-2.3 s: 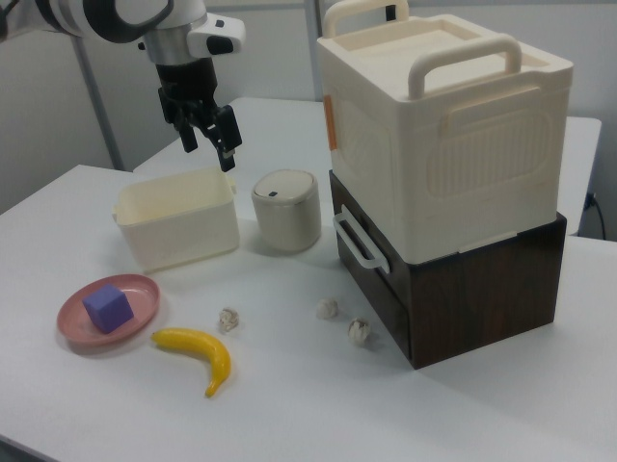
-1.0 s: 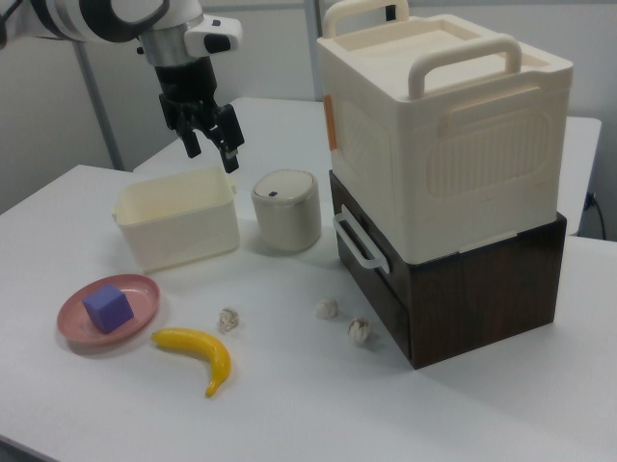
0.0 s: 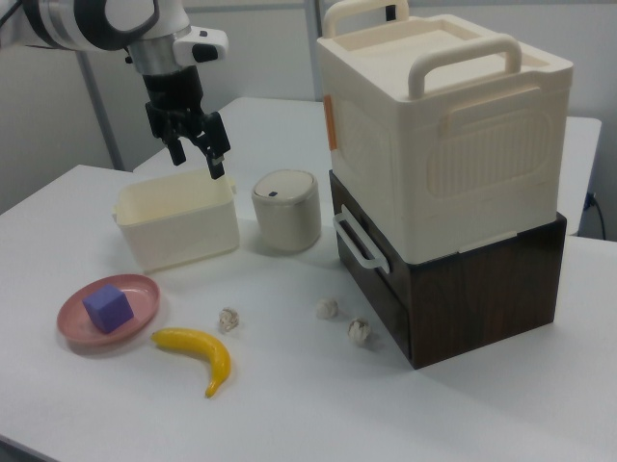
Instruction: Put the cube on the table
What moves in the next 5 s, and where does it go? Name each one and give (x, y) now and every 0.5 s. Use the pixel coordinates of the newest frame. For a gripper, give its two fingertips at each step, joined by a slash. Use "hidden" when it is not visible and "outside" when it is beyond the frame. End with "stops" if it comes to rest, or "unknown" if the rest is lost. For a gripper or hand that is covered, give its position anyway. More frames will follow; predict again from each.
gripper: (218, 177)/(183, 165) (217, 177)/(182, 165) (215, 179)/(180, 167) (213, 182)/(178, 171) (195, 203)/(157, 194) (161, 228)/(120, 226) (112, 256)/(72, 257) (126, 285)/(97, 283) (114, 297)/(86, 295) (117, 306)/(89, 305) (119, 294)/(92, 294)

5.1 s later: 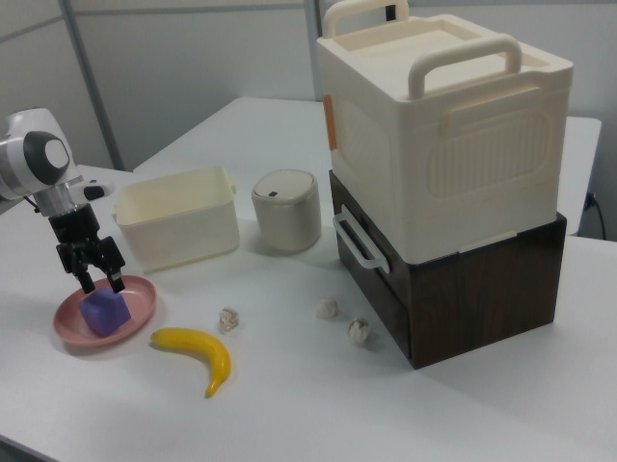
purple cube: (105, 312) (105, 312) (105, 312) (105, 312) (104, 313) (108, 308) (121, 293) (133, 277) (164, 273) (213, 281) (259, 288)
gripper: (119, 291)/(92, 291) (117, 295)/(90, 297) (114, 299)/(88, 303) (92, 296)/(69, 296) (97, 302)/(75, 299) (109, 309)/(88, 306) (110, 322)/(94, 319) (113, 312)/(99, 309) (169, 276)/(159, 270) (210, 279)/(202, 271) (257, 304)/(251, 294)

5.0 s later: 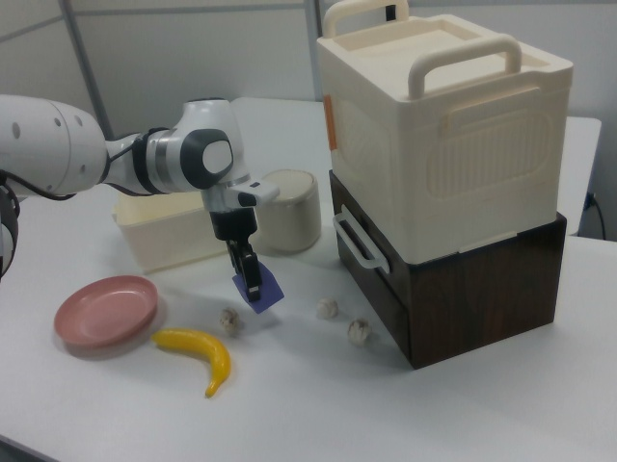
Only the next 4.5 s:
purple cube: (258, 288) (266, 294) (274, 300) stops
gripper: (256, 303)/(249, 293) (263, 312)/(256, 301) (269, 310)/(258, 295) (264, 250)/(254, 231) (189, 166)/(173, 144) (176, 149)/(149, 124) (219, 166)/(193, 142) (226, 173)/(199, 150) (220, 180)/(193, 159) (220, 180)/(193, 159)

